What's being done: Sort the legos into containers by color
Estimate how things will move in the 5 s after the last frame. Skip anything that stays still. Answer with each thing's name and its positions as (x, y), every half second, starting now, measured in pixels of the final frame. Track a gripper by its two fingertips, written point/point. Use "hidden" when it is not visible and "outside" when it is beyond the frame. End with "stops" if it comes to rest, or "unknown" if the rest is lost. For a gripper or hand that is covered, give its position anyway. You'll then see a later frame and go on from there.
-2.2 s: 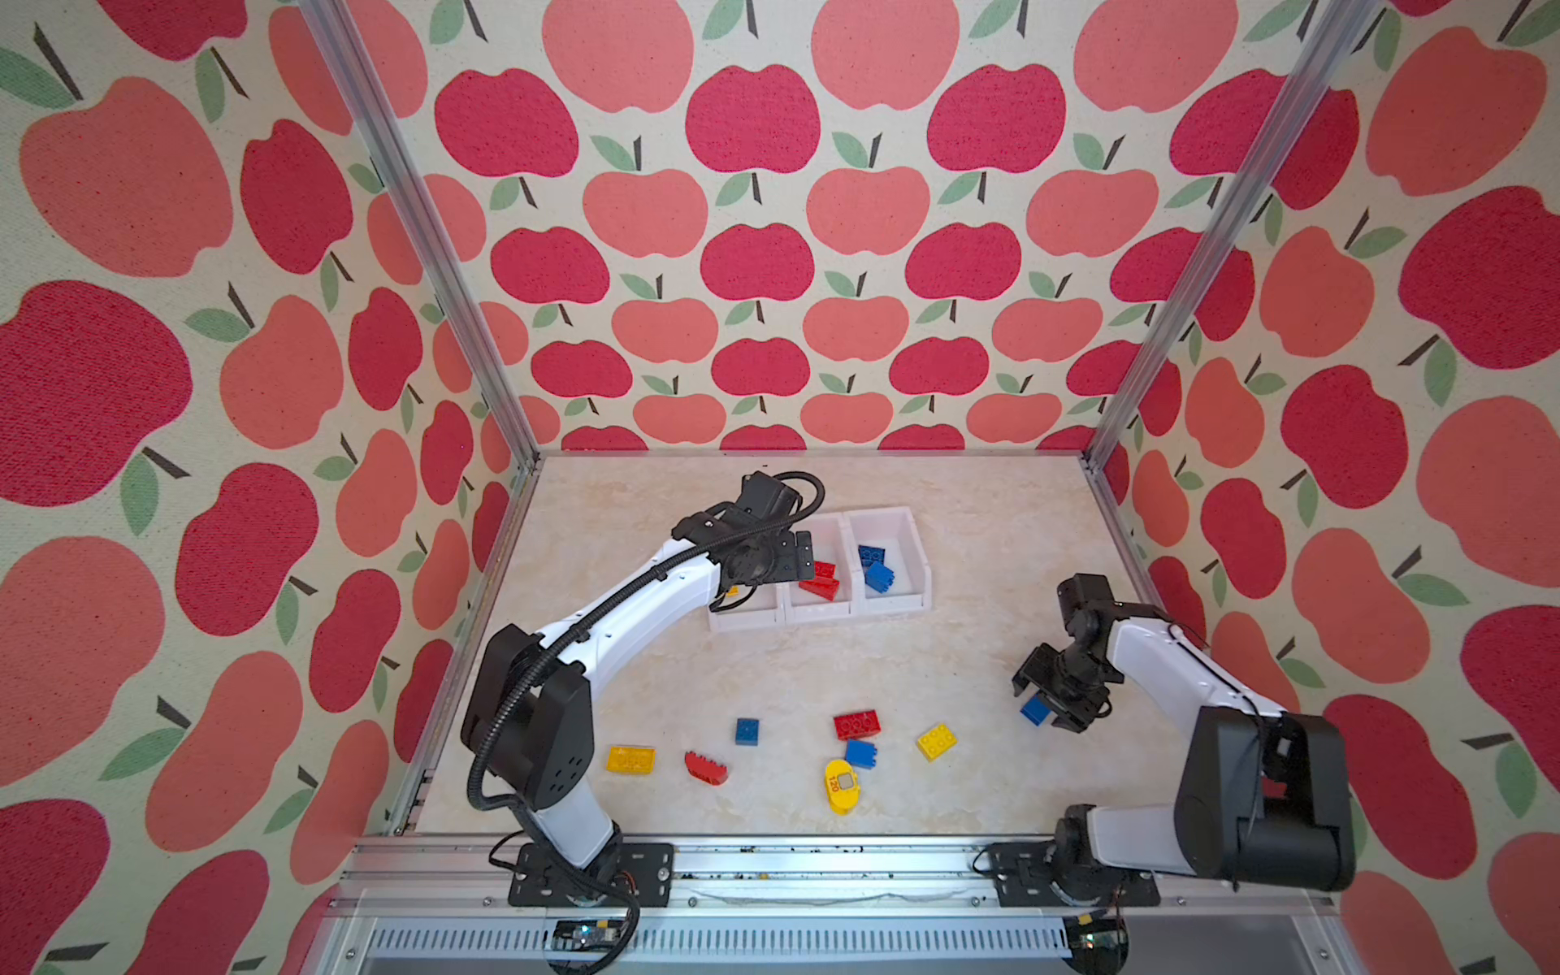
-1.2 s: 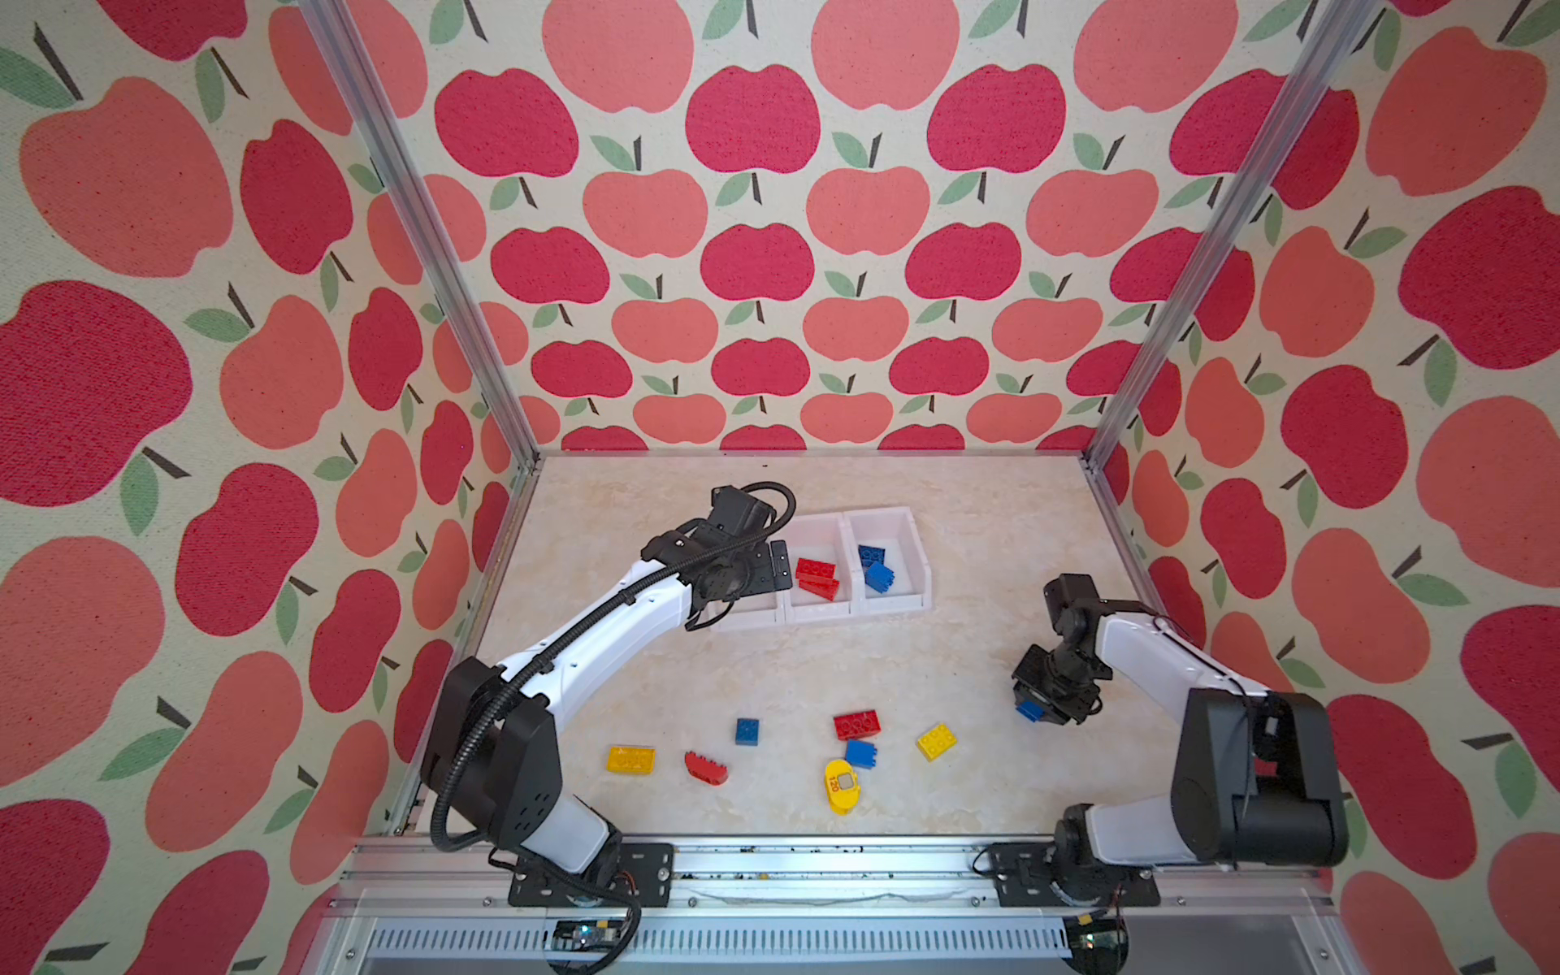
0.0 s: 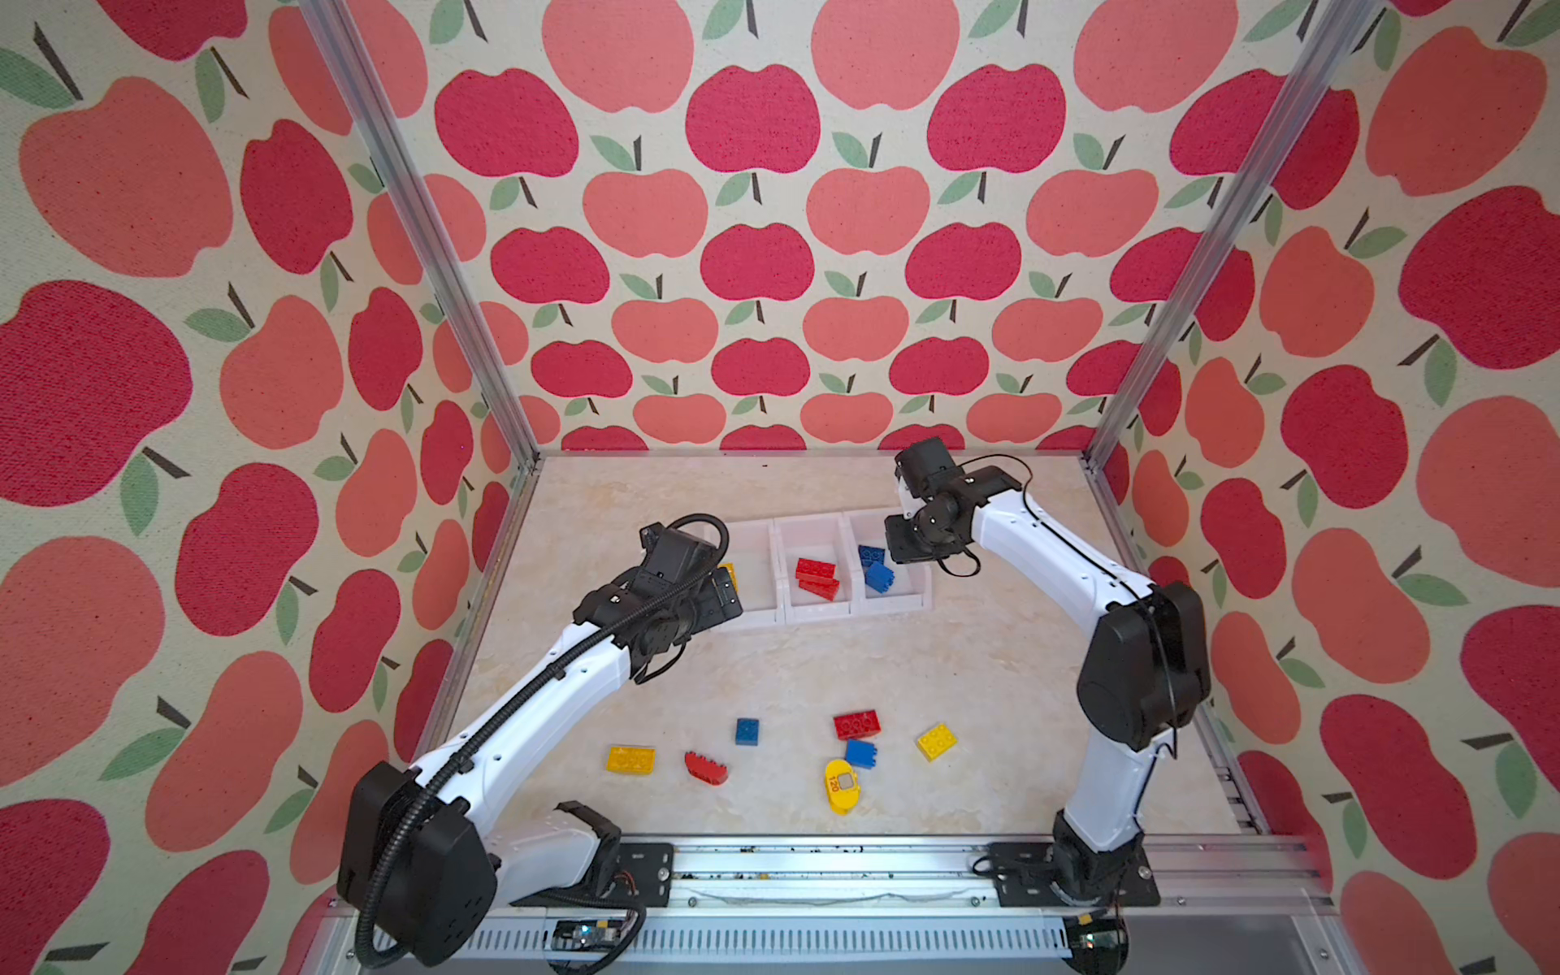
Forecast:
left gripper: (741, 612)/(726, 573) (735, 620)/(718, 581) (732, 624)/(715, 585) (719, 637)/(697, 604) (666, 708)/(674, 668) (631, 785)/(647, 739) (626, 795)/(641, 750) (629, 784)/(637, 753) (635, 748)/(643, 720) (642, 708)/(652, 683) (691, 640)/(703, 618)
right gripper: (890, 546)/(899, 563) (882, 544)/(893, 563) (874, 535)/(892, 559) (875, 538)/(892, 562) (875, 543)/(890, 569) (873, 544)/(887, 572) (873, 544)/(887, 573) (873, 544)/(887, 573) (881, 556)/(893, 586) (890, 570)/(900, 601) (901, 579)/(909, 612)

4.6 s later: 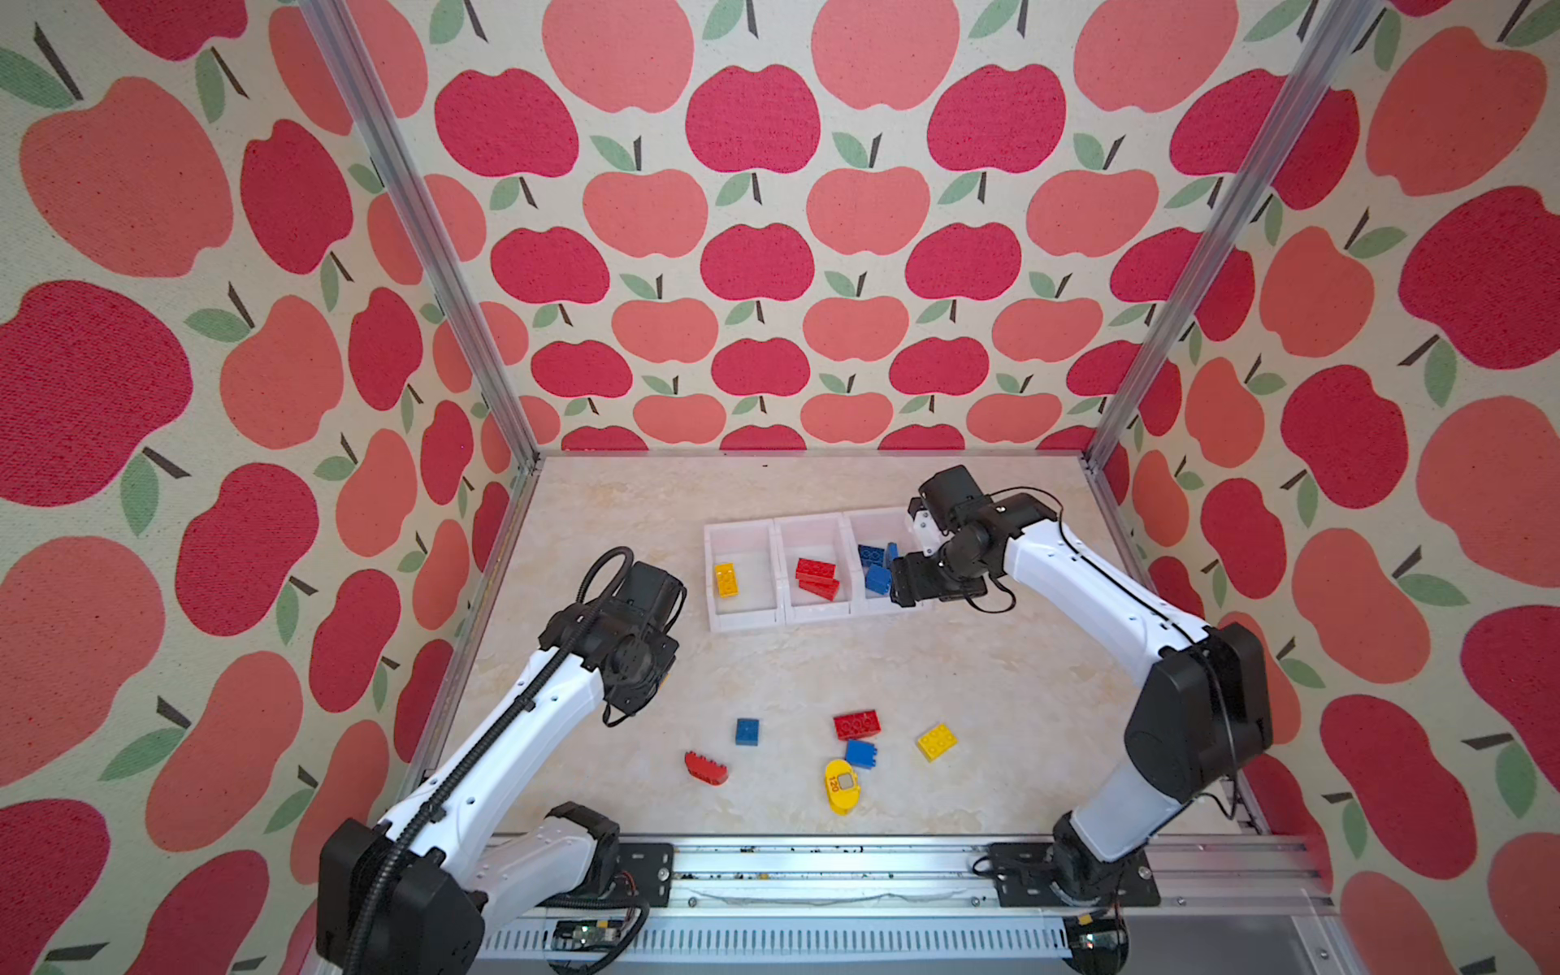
left gripper: (643, 700)/(653, 675) (703, 625)/(716, 604) (743, 580)/(756, 561) (754, 581)/(761, 563) (762, 579)/(769, 554) (785, 569)/(782, 532) (774, 588)/(765, 549) (763, 602)/(750, 562) (756, 605)/(742, 565) (746, 607)/(731, 569) (735, 612)/(717, 576)
right gripper: (892, 573)/(902, 604) (903, 580)/(911, 614) (911, 585)/(918, 619) (914, 585)/(921, 620) (915, 593)/(923, 627) (921, 632)/(938, 663) (923, 699)/(973, 725) (925, 718)/(976, 754) (921, 719)/(965, 756) (915, 725)/(954, 758) (916, 720)/(943, 743)

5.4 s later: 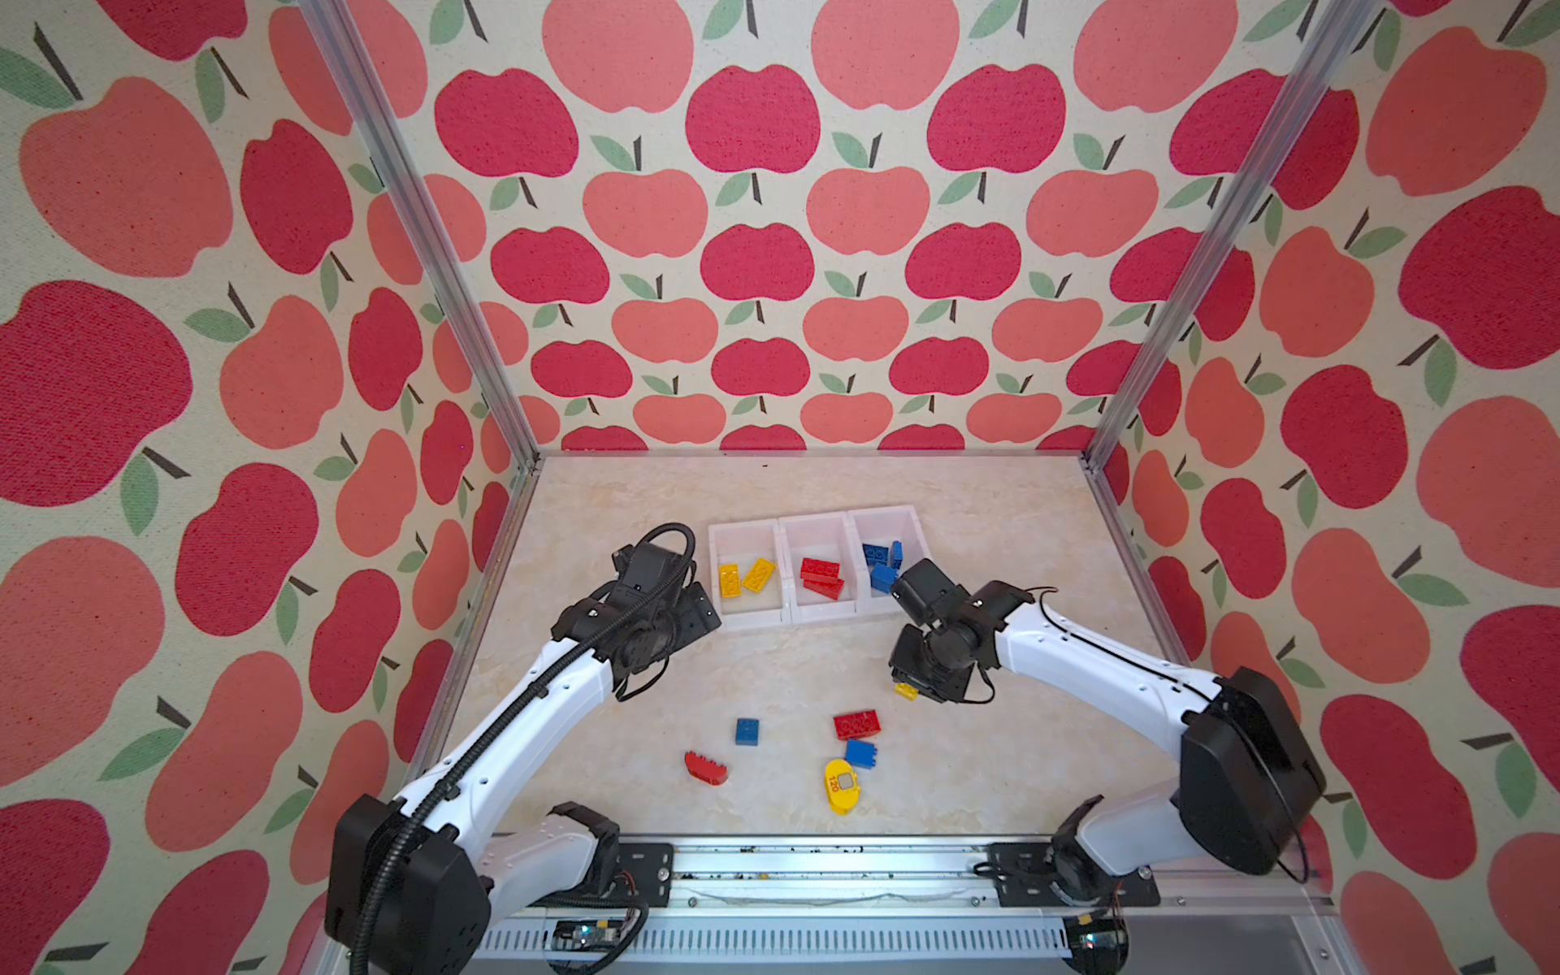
small yellow lego brick: (909, 685) hidden hidden hidden hidden (763, 595) stops
left gripper: (719, 624)/(700, 587) (709, 634)/(688, 599) stops
right gripper: (895, 673)/(924, 695) (826, 623)/(843, 643) (763, 583)/(773, 602) (740, 568)/(749, 588) (743, 559)/(754, 581) (743, 551)/(756, 583) (785, 592)/(799, 624) (843, 680)/(875, 704) (846, 694)/(869, 719) (849, 708)/(864, 734) (851, 717)/(860, 744)

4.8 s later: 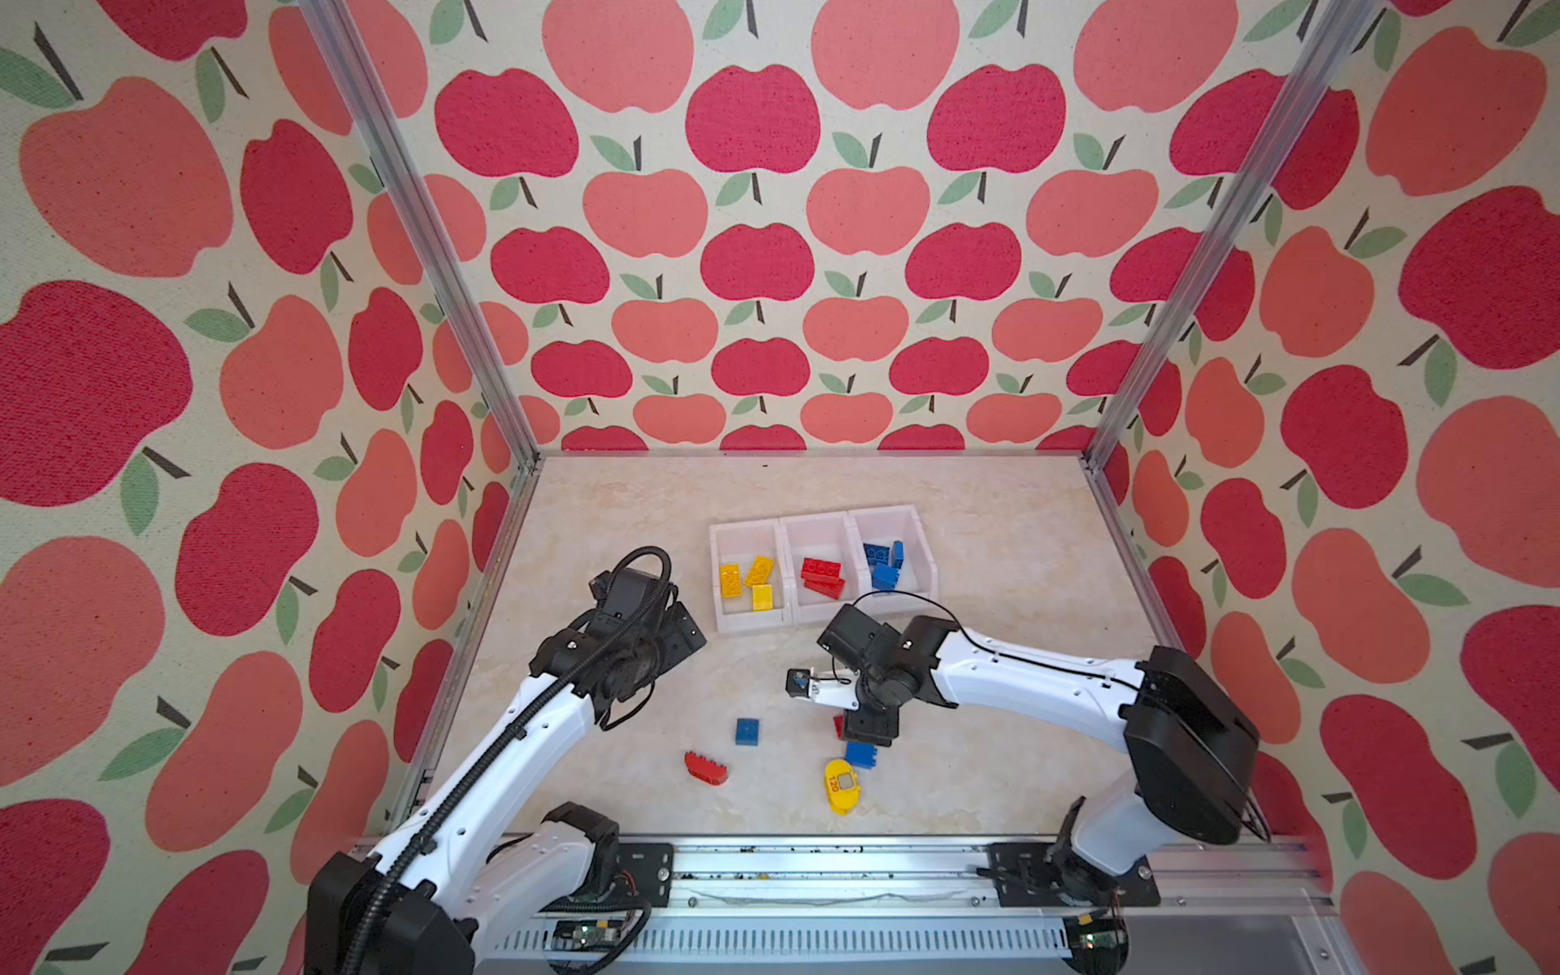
red rectangular lego brick: (856, 724) (856, 724) (856, 724) (856, 724) (857, 722) (856, 718) (845, 667) (825, 586) (823, 565) stops
right gripper: (851, 717)/(860, 743) (851, 717)/(859, 745) (851, 717)/(858, 744) (851, 715)/(858, 742) (853, 712)/(858, 737) (853, 709)/(856, 733) (848, 658)/(841, 680) (832, 577)/(820, 597) (830, 556)/(818, 575) stops

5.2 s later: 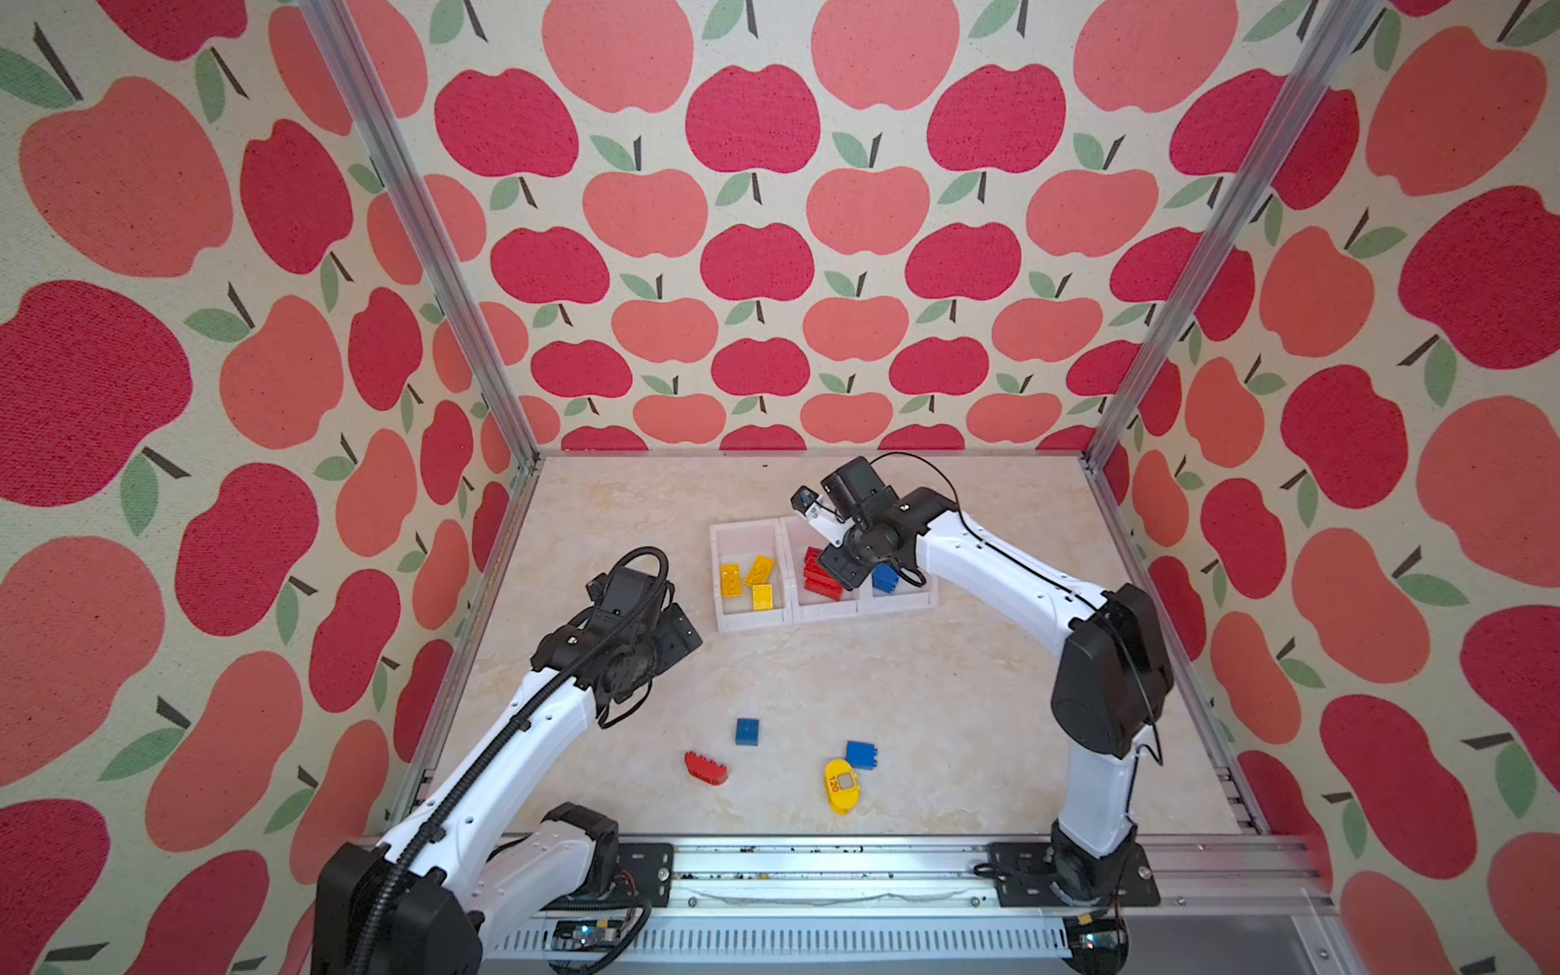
bright blue notched lego brick: (860, 753) (860, 753) (860, 753) hidden hidden hidden hidden (875, 641) (899, 558) stops
right gripper: (838, 556)/(824, 580) (860, 646)/(848, 672) (876, 721)/(867, 748) (868, 732)/(861, 760) (861, 743)/(856, 772) (862, 732)/(857, 754) (867, 698)/(859, 720) (882, 634)/(870, 651) (894, 551)/(907, 573) (882, 536)/(895, 558) (873, 528)/(893, 558)

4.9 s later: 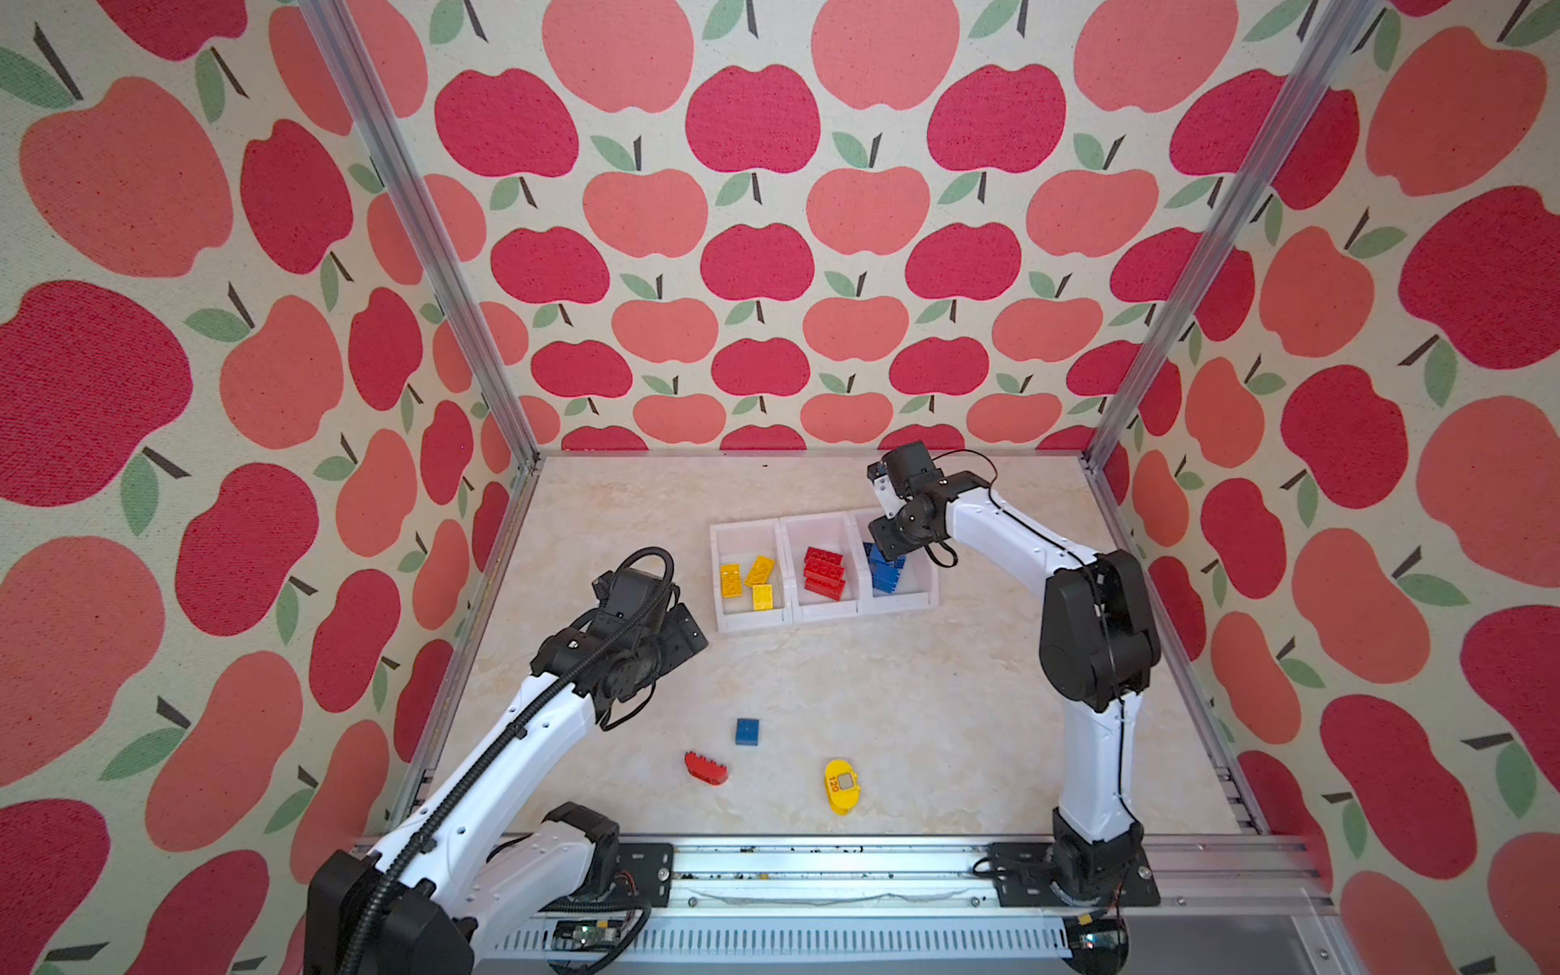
left gripper: (707, 643)/(685, 607) (717, 651)/(697, 614) (763, 678)/(753, 641) (759, 699)/(752, 667) (755, 720)/(752, 693) (751, 741)/(751, 719) (763, 724)/(763, 703) (799, 668)/(799, 648) (850, 602)/(852, 582) (870, 564)/(873, 544) (888, 542)/(892, 516)
right gripper: (873, 529)/(892, 558) (875, 526)/(895, 556) (885, 565)/(899, 597) (895, 579)/(911, 612) (906, 593)/(922, 626) (916, 607)/(934, 641) (920, 621)/(937, 657) (924, 639)/(941, 675) (932, 646)/(946, 680) stops

